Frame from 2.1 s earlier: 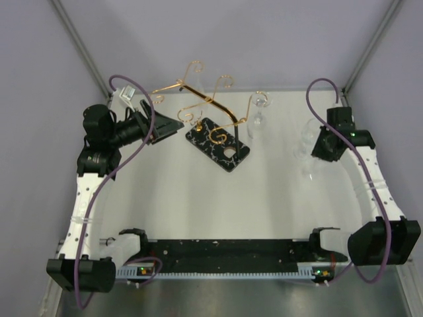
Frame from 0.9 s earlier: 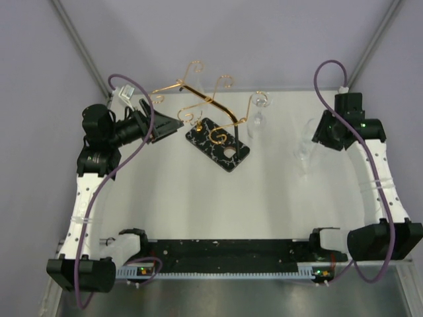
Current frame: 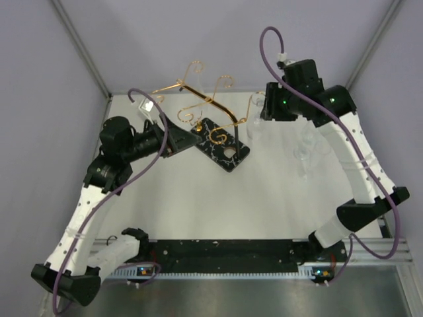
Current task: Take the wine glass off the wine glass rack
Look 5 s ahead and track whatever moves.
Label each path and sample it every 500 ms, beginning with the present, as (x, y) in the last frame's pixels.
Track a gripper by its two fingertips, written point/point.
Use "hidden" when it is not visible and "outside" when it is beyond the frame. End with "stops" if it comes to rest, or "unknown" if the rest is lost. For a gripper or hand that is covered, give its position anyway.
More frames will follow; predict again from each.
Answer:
clear wine glass: (258, 119) (258, 119) (258, 119) (258, 119) (259, 122) (258, 128) (255, 138) (249, 143) (252, 145) stops
slim clear champagne flute: (200, 91) (200, 91) (200, 91) (200, 91) (203, 90) (209, 89) (217, 92) (221, 96) (225, 96) (220, 96) (221, 96)
robot's left gripper: (192, 143)/(201, 138) (195, 152)/(205, 144) (211, 151)/(221, 142) (218, 140)/(222, 136) (222, 137)/(222, 137) (214, 138)/(214, 138) (207, 147)/(207, 147) (197, 145)/(197, 145) (197, 143)/(197, 141) (196, 140)/(197, 138) (187, 144)/(194, 142)
robot's right gripper: (262, 116)/(273, 116) (248, 114)/(258, 114) (245, 118)/(255, 118) (257, 122)/(269, 121) (257, 129)/(268, 129) (258, 127)/(269, 127) (257, 128)/(268, 128) (263, 125)/(275, 125) (266, 126)/(279, 125) (264, 130)/(276, 132) (257, 127)/(266, 131)

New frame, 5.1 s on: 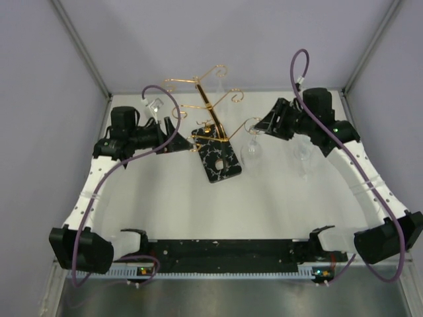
clear wine glass: (251, 147) (251, 146) (253, 145) (256, 143) (255, 142) (255, 141) (257, 138) (252, 133) (246, 132) (243, 135) (243, 143)
robot's left gripper: (183, 147)/(193, 145) (180, 148)/(191, 146) (180, 148)/(191, 147) (180, 148)/(191, 147) (180, 149)/(190, 147) (180, 149)/(190, 147) (180, 149)/(190, 147) (179, 149)/(190, 147) (180, 149)/(190, 147) (176, 150)/(188, 148) (178, 154)/(188, 152)
robot's right gripper: (256, 126)/(264, 130) (257, 125)/(263, 128) (258, 124)/(263, 126) (257, 124)/(261, 125) (255, 124)/(257, 125) (257, 124)/(258, 125) (263, 121)/(264, 121) (259, 115)/(260, 116) (254, 114)/(254, 114) (247, 119)/(247, 119) (248, 130)/(248, 130)

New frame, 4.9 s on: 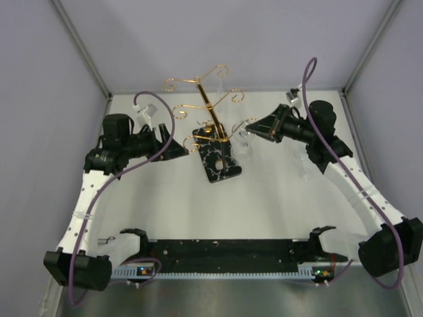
clear wine glass: (241, 143) (249, 138) (247, 115) (234, 115) (221, 115) (212, 116) (210, 126) (206, 130) (208, 129) (216, 126) (238, 129)
robot's left gripper: (177, 153)/(188, 152) (184, 155)/(188, 154) (188, 135)/(183, 130) (192, 127)/(180, 122) (191, 125)/(177, 122) (184, 125)/(177, 124) (176, 129)/(175, 129) (179, 127)/(177, 127) (185, 126)/(185, 126) (190, 122)/(190, 122) (228, 129)/(228, 129)
robot's right gripper: (246, 128)/(247, 128) (260, 123)/(260, 123) (267, 98)/(267, 98) (245, 92)/(245, 92) (238, 92)/(238, 92) (235, 97)/(234, 97) (251, 112)/(250, 112) (257, 125)/(250, 128) (256, 133)/(250, 138) (261, 161)/(259, 164) (281, 143)/(287, 143)

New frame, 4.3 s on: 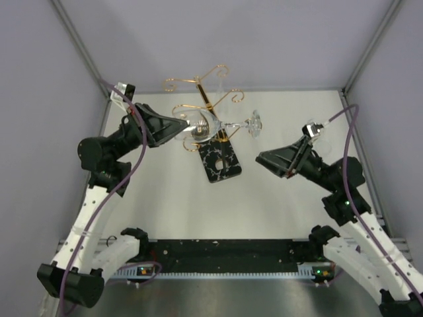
clear wine glass: (209, 125) (231, 128) (253, 131) (266, 142) (283, 159) (279, 164) (280, 167) (283, 170) stops
robot's left gripper: (188, 122)/(187, 121) (215, 129)/(215, 129) (260, 129)/(260, 129) (256, 141)/(257, 141) (281, 154)/(282, 154) (287, 157)/(288, 157) (287, 168)/(288, 168) (288, 168)/(292, 169) (289, 165)/(299, 169) (286, 154)/(297, 158) (239, 130)/(250, 131)
robot's right gripper: (260, 152)/(257, 156) (266, 154)/(269, 155) (296, 144)/(309, 146) (289, 162)/(301, 162) (302, 158)/(316, 159) (315, 158)/(330, 159) (318, 159)/(334, 161) (317, 159)/(334, 161) (317, 160)/(333, 161) (319, 152)/(335, 153) (303, 136)/(318, 137)

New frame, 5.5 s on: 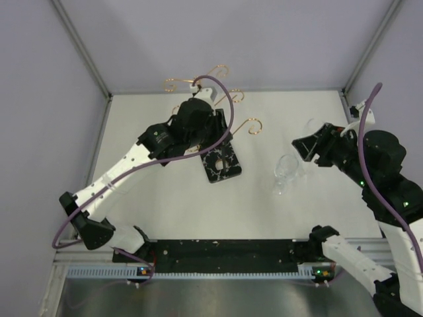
gold wire glass rack with black marble base: (214, 137) (214, 137) (214, 137) (214, 137) (214, 137) (210, 139) (205, 143) (202, 148) (201, 152) (204, 154) (206, 157)
slim clear champagne flute: (221, 96) (221, 96) (221, 96) (221, 96) (222, 97) (228, 101) (237, 112) (245, 128) (250, 139) (252, 134) (248, 132)
robot's left gripper: (221, 137)/(232, 137) (212, 131)/(223, 131) (207, 139)/(217, 138) (208, 143)/(208, 143) (203, 141)/(203, 141) (186, 141)/(186, 141) (164, 136)/(164, 136) (154, 129)/(154, 129) (157, 136)/(158, 135) (161, 144)/(167, 142) (164, 145)/(171, 143)
robot's right gripper: (294, 140)/(308, 141) (290, 141)/(304, 142) (289, 141)/(303, 142) (289, 142)/(301, 144) (287, 143)/(300, 144) (280, 141)/(292, 142) (264, 128)/(275, 131) (252, 112)/(261, 116) (251, 113)/(258, 120) (252, 115)/(258, 122) (249, 112)/(254, 120)

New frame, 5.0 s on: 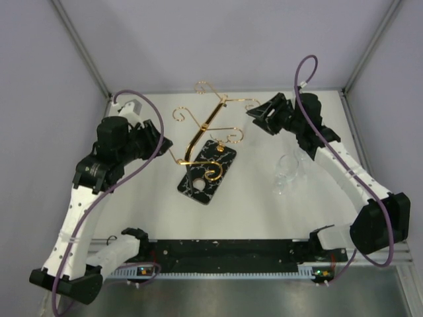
slim clear champagne flute: (247, 131) (247, 131) (246, 131) (246, 131) (249, 131) (252, 130) (251, 131) (255, 131) (259, 126) (248, 124) (237, 122)
robot's right gripper: (249, 112)/(254, 120) (249, 112)/(254, 120) (247, 113)/(250, 118) (248, 111)/(250, 115) (248, 107)/(250, 112) (249, 104)/(250, 107) (249, 107)/(250, 108) (253, 107)/(253, 108) (259, 101)/(259, 102) (250, 100)/(250, 100) (239, 99)/(240, 99)

